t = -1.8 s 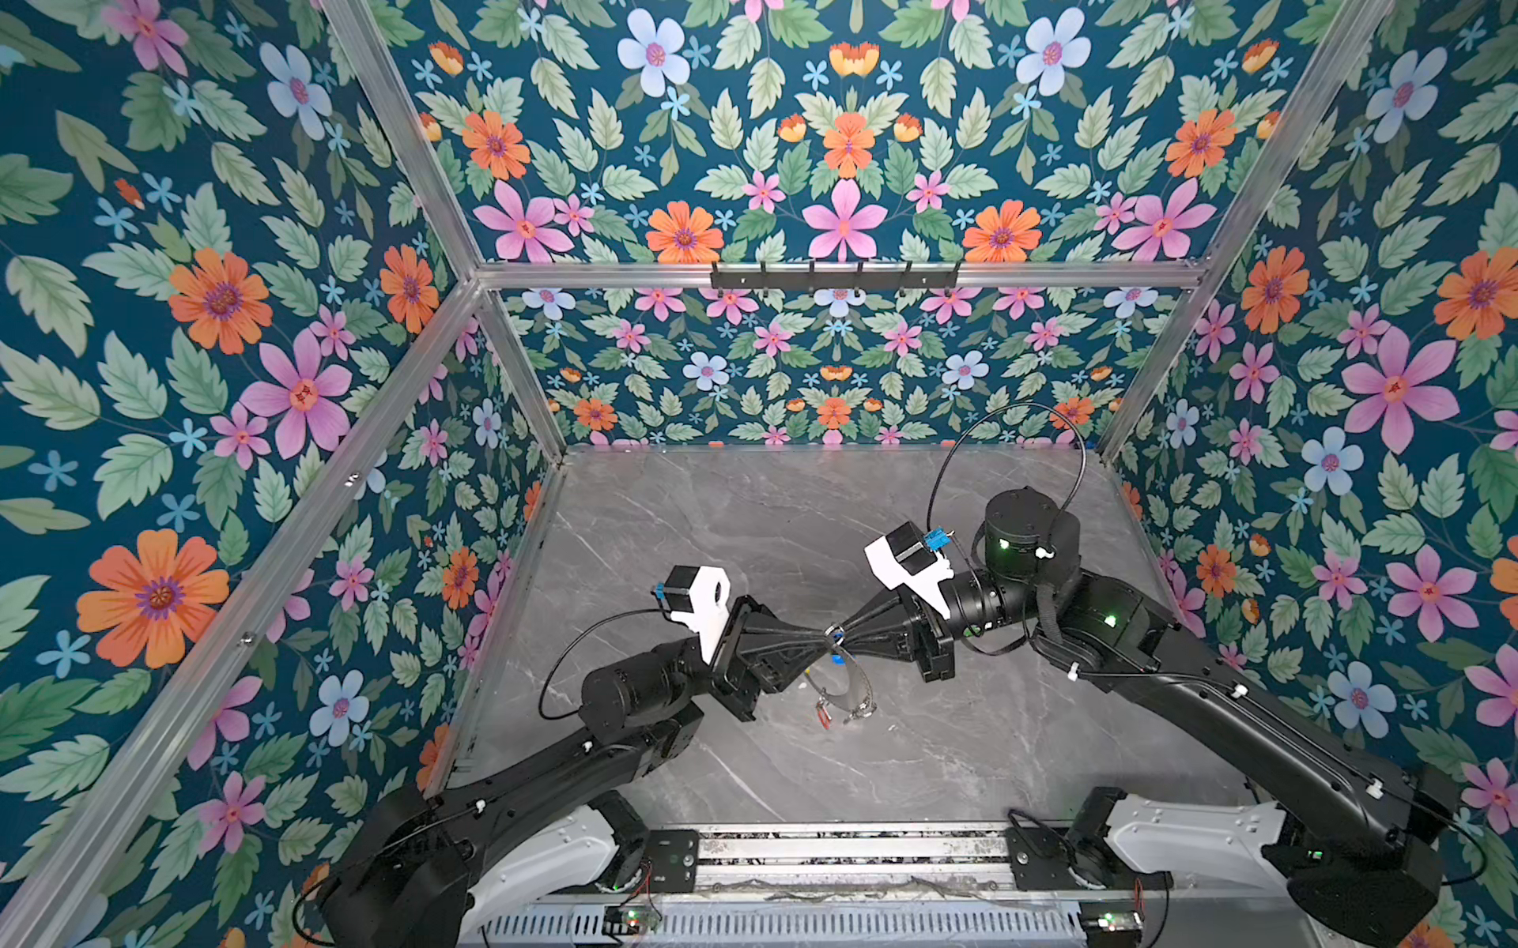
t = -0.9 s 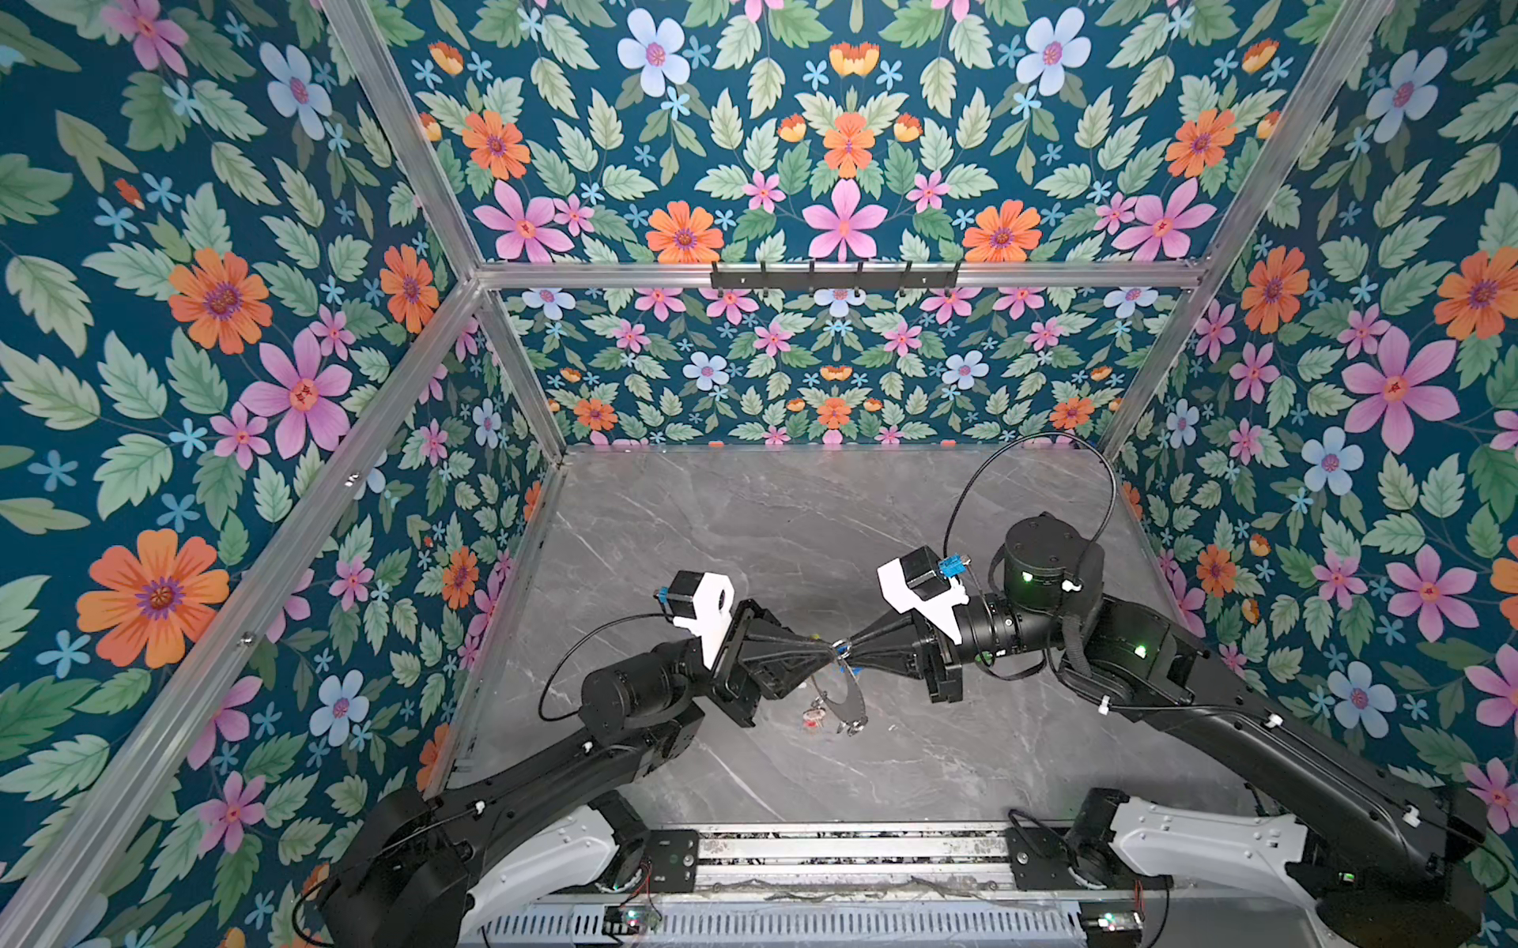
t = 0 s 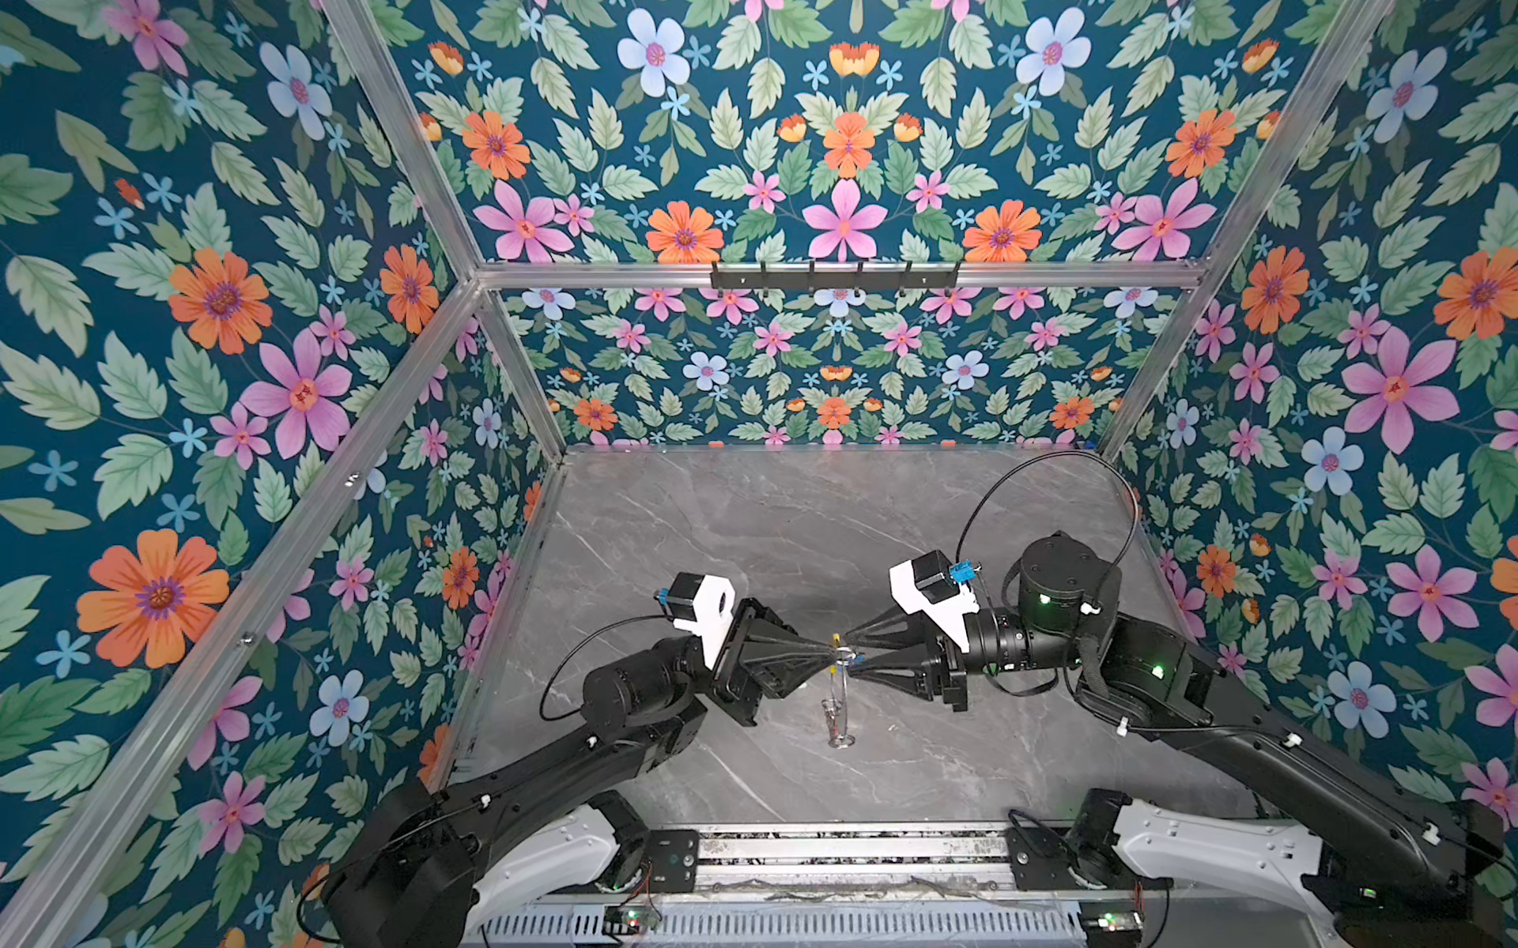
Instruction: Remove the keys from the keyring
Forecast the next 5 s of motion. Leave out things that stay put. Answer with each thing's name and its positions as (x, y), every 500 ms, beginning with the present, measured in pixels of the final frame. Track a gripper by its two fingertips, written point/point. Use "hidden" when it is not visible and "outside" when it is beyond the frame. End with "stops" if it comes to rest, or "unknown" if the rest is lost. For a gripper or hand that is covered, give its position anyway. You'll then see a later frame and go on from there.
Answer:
large metal keyring: (840, 694) (837, 692) (844, 690) (843, 690) (842, 689) (844, 684) (857, 672) stops
blue-headed key: (847, 659) (849, 666) (854, 664) (853, 668) (852, 671) (856, 673) (873, 662) stops
yellow-headed key: (837, 640) (842, 635) (847, 635) (845, 640) (843, 643) (837, 632) (854, 632) (869, 630) (873, 627) (865, 643) (862, 645)
red-headed key: (828, 709) (828, 694) (840, 702) (837, 702) (834, 699) (834, 682) (843, 691) (853, 687) (859, 667) (852, 702) (852, 705)
robot's left gripper: (831, 651)/(831, 651) (832, 645)/(832, 645) (836, 642)/(836, 643) (836, 643)/(836, 643) (835, 644)/(835, 644) (832, 636)/(832, 640) (852, 591)/(850, 619) (865, 610)/(866, 628) (858, 617)/(858, 638) (859, 623)/(859, 634) (863, 631)/(863, 631)
robot's right gripper: (849, 669)/(848, 641) (874, 677)/(874, 636) (864, 658)/(862, 609) (850, 656)/(847, 619) (847, 654)/(846, 641) (847, 647)/(847, 646) (872, 630)/(872, 629) (874, 634)/(874, 634) (878, 638)/(878, 638) (869, 629)/(869, 629) (867, 629)/(867, 628)

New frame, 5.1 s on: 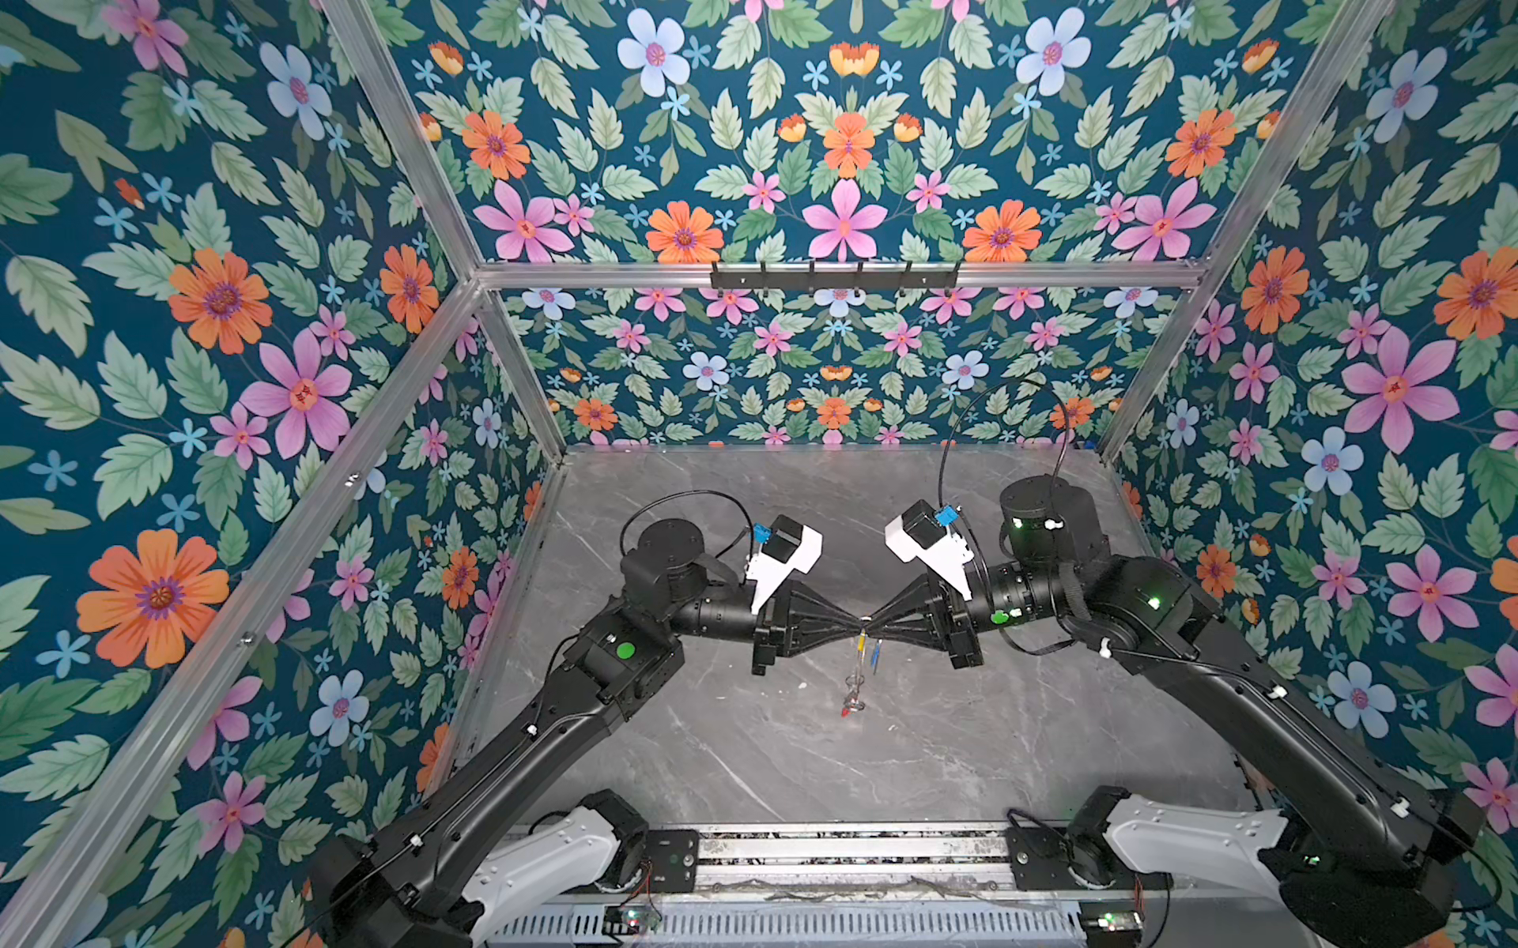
blue-headed key: (875, 654) (866, 638) (866, 635) (861, 638) (856, 629) (851, 630) stops
yellow-headed key: (861, 645) (849, 642) (847, 609) (849, 616) (838, 627) (836, 630) (836, 629) (834, 624) (832, 615) (830, 606) (830, 600)
red-headed key: (849, 704) (847, 706) (844, 664) (842, 678) (838, 683) (835, 685) (829, 685) (826, 685) (831, 676) stops
robot's left gripper: (863, 631)/(863, 631) (856, 625)/(856, 625) (853, 623)/(853, 623) (848, 622)/(848, 622) (845, 612)/(845, 612) stops
robot's right gripper: (867, 629)/(867, 628) (874, 636)/(875, 610) (874, 632)/(878, 601) (869, 634)/(868, 602) (861, 625)/(860, 615) (859, 624)/(859, 623) (855, 631)/(854, 630) (844, 637)/(844, 635) (880, 646)/(880, 616) (856, 622)/(857, 594) (846, 611)/(846, 602)

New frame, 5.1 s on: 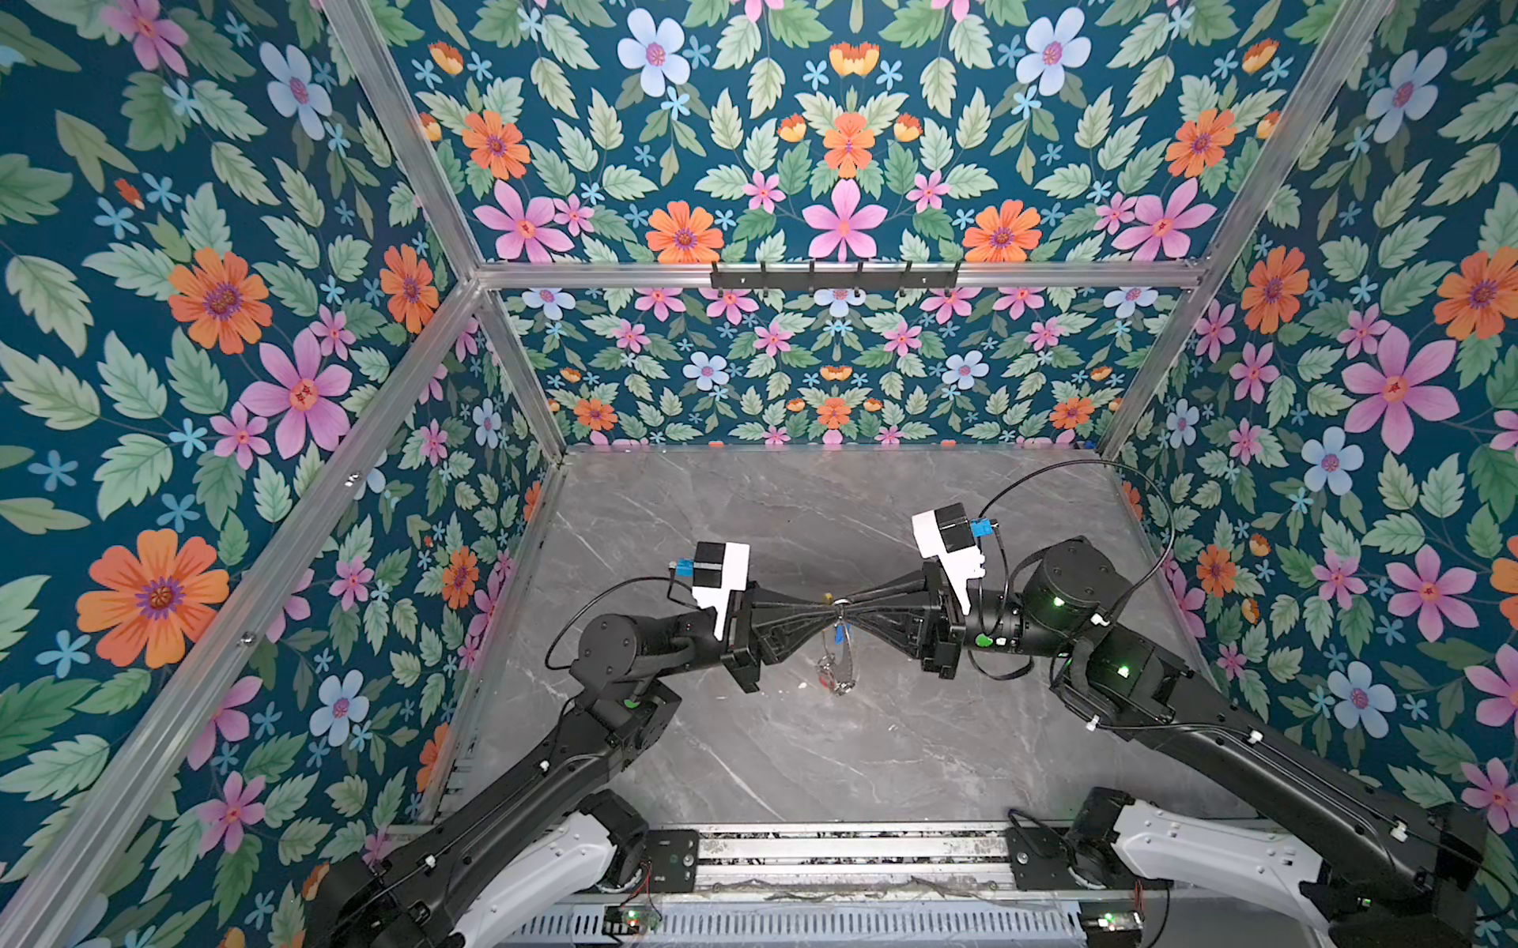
blue-headed key: (840, 633) (842, 633) (844, 630) (851, 633) (875, 649) (872, 641) (863, 637) (849, 641) (859, 656) (847, 661) (854, 649)
yellow-headed key: (830, 600) (825, 630) (828, 602) (840, 604) (859, 640) (858, 638) (849, 635) (849, 627) (844, 626) (830, 654) (828, 652)
red-headed key: (825, 673) (823, 675) (837, 680) (830, 671) (849, 694) (853, 690) (839, 682) (832, 680) (842, 687) (828, 692) (825, 704)
robot's right gripper: (846, 611)/(846, 603) (847, 610)/(847, 605) (849, 609)/(849, 606) (857, 608)/(857, 608) (872, 630)/(872, 629) (871, 619)/(871, 618) (868, 614)/(869, 613) (877, 625)/(883, 602) (866, 649)/(871, 613) (855, 653)/(855, 645) (851, 660)/(849, 641)

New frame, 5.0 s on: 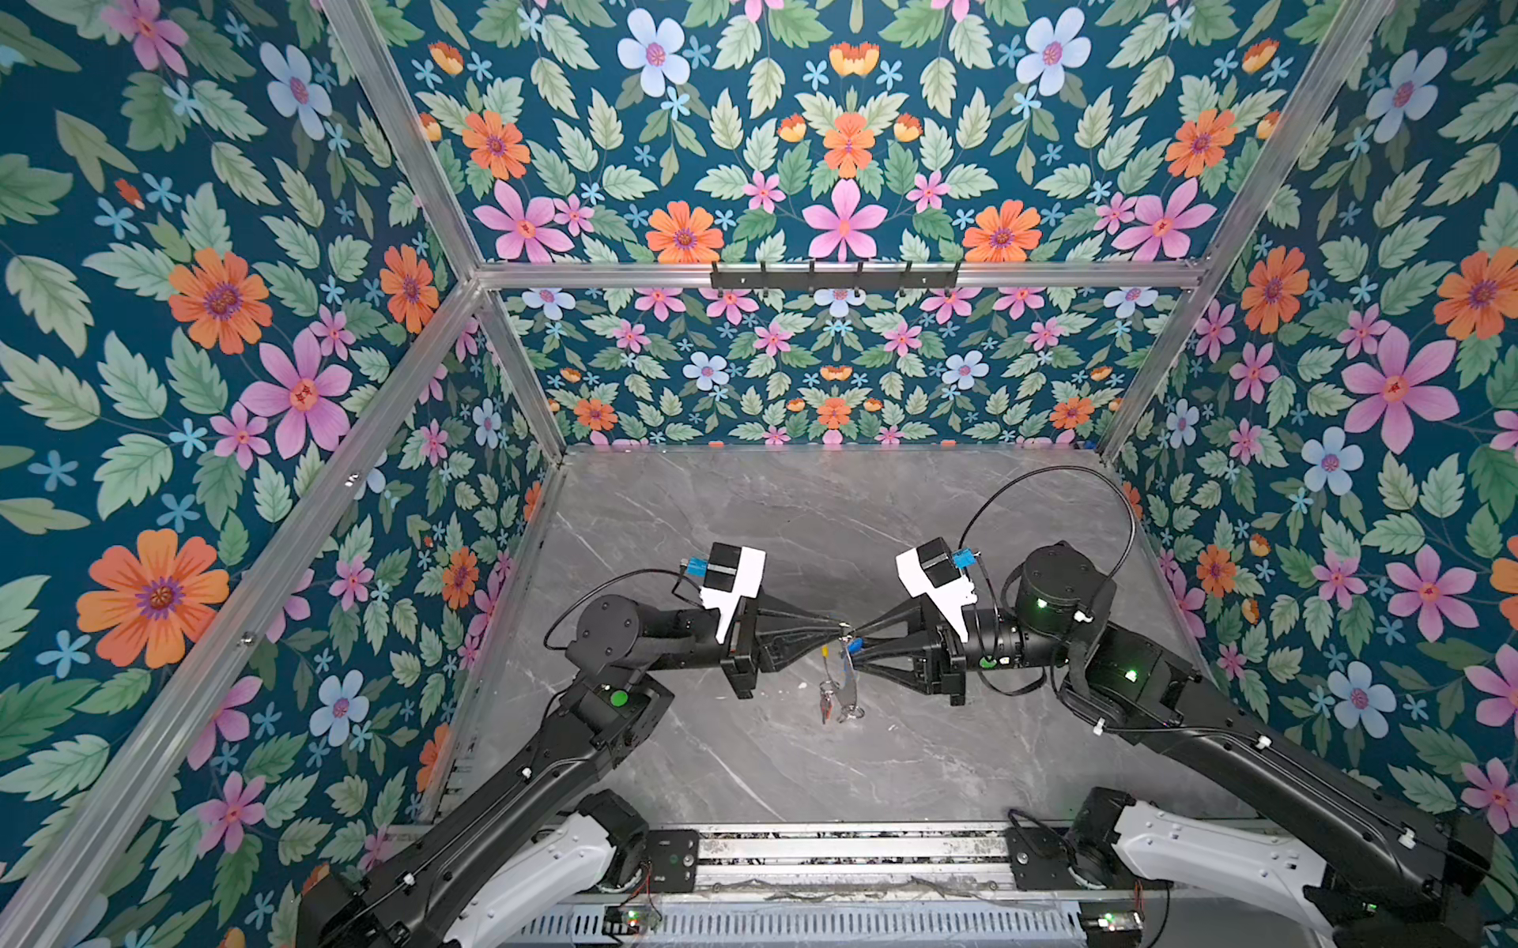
yellow-headed key: (828, 652) (830, 616) (832, 618) (826, 616) (827, 613) (828, 610) (847, 627) (864, 646) (856, 651) stops
red-headed key: (825, 704) (823, 686) (808, 694) (827, 675) (825, 675) (823, 675) (842, 678) (859, 685) (847, 702) (840, 696) (842, 690)
robot's left gripper: (841, 628)/(841, 628) (836, 622)/(836, 622) (834, 620)/(834, 620) (829, 624)/(829, 624) (828, 618)/(828, 618) (830, 616)/(830, 616) (832, 597)/(834, 623) (858, 614)/(858, 636) (860, 630)/(860, 639) (862, 635)/(862, 635) (850, 646)/(850, 646)
robot's right gripper: (851, 660)/(849, 641) (841, 648)/(841, 646) (827, 647)/(827, 646) (865, 642)/(865, 615) (840, 629)/(840, 611) (836, 621)/(837, 620) (862, 625)/(862, 624) (872, 640)/(873, 640) (866, 633)/(866, 632) (866, 633)/(866, 633) (877, 648)/(885, 621)

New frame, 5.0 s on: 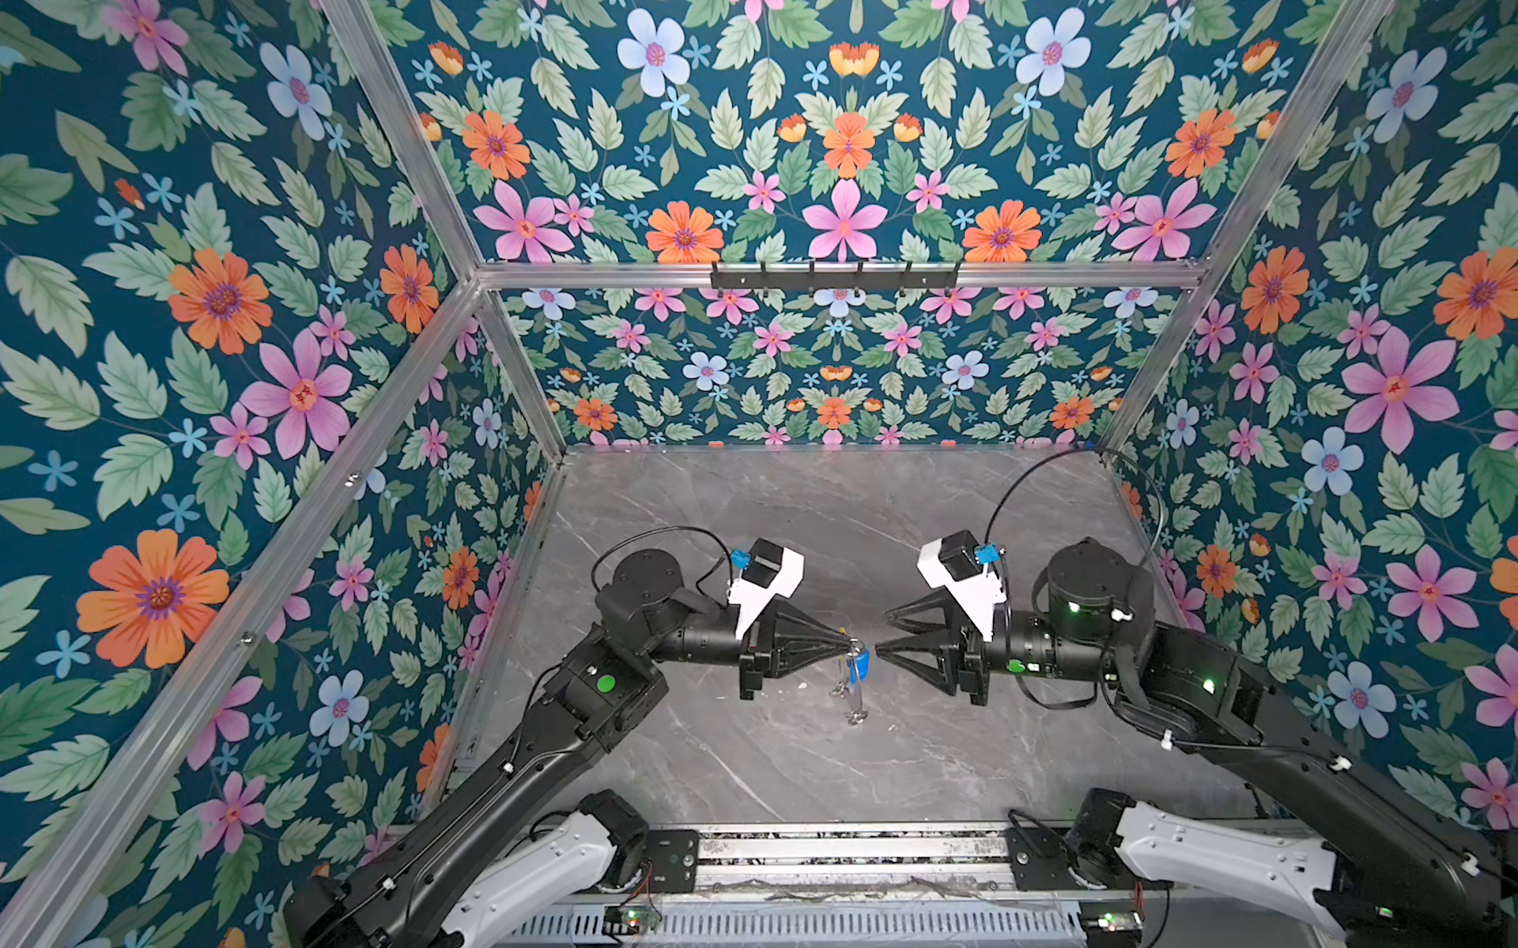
yellow-headed key: (851, 661) (844, 640) (838, 631) (829, 648) (830, 631) (830, 628) (825, 661) (847, 628) (870, 654) (866, 664) (853, 666)
red-headed key: (842, 690) (844, 699) (843, 694) (825, 699) (835, 687) (841, 685) (811, 723) (837, 687) (870, 694) (847, 720) (845, 723)
robot's right gripper: (877, 648)/(885, 621) (856, 674)/(860, 638) (846, 662)/(847, 655) (836, 658)/(836, 656) (844, 659)/(846, 637) (854, 638)/(857, 613) (844, 644)/(845, 635) (856, 638)/(856, 637) stops

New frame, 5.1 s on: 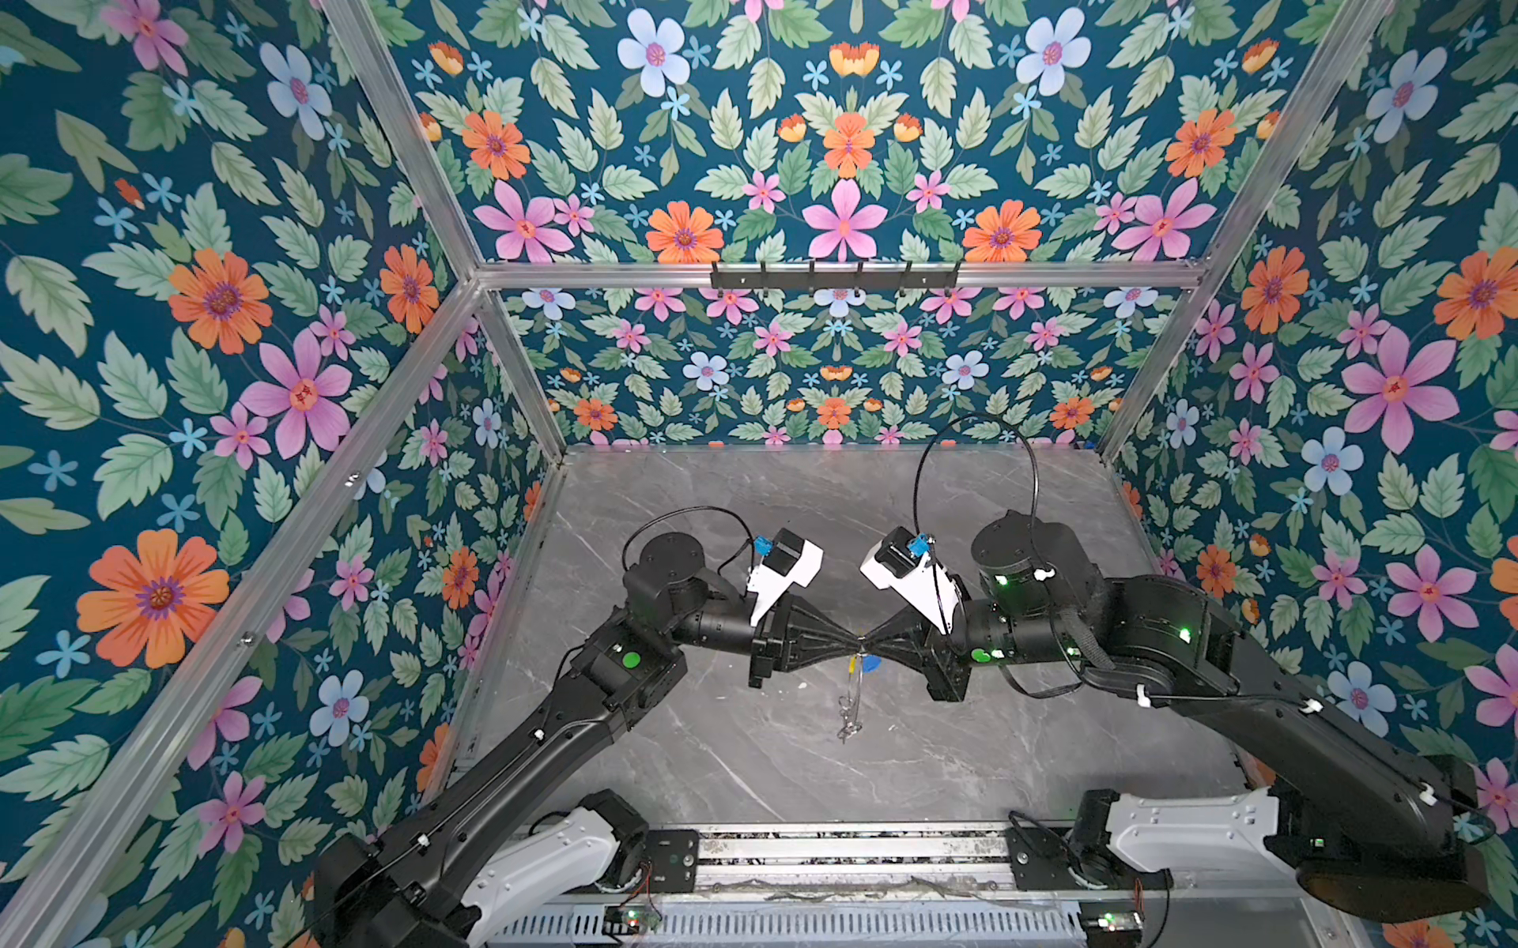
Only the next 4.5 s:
blue-headed key: (868, 664) (859, 661) (852, 666) (858, 669) (869, 673) (856, 673) (846, 665) stops
yellow-headed key: (851, 666) (849, 662) (836, 671) (829, 667) (838, 631) stops
red-headed key: (844, 723) (838, 694) (831, 719) (811, 723) (838, 697) (827, 697) (843, 710) (803, 719) (840, 698) (842, 704)
robot's left gripper: (860, 648)/(860, 649) (847, 647)/(847, 647) (843, 654)/(843, 654) (843, 654)/(843, 654) stops
robot's right gripper: (867, 643)/(867, 642) (880, 660)/(889, 627) (854, 679)/(860, 641) (847, 672)/(848, 660) (847, 668)/(847, 666) (833, 670)/(833, 669) (833, 669)/(834, 662) (865, 671)/(868, 638) (844, 656)/(845, 635) (841, 654)/(841, 641)

